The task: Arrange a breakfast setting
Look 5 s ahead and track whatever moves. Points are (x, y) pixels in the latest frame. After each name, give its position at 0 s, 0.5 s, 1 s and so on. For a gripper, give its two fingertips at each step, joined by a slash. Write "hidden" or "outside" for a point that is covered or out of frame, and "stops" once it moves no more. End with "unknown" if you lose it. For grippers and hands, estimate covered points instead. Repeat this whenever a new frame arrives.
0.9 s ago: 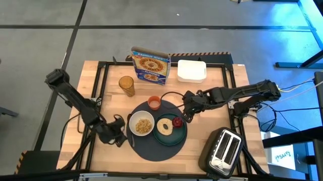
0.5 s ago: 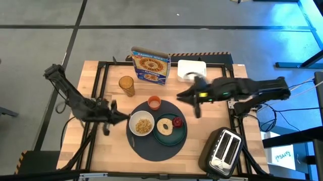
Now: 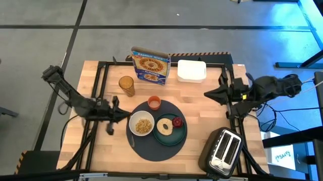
robot's left gripper: (130, 113)/(130, 113) (136, 105)/(136, 105) (129, 106)/(129, 106) (126, 105)/(126, 105) stops
robot's right gripper: (203, 93)/(203, 93) (206, 103)/(206, 103) (208, 103)/(208, 103) (205, 102)/(205, 102) (204, 101)/(204, 101) (203, 104)/(203, 104) stops

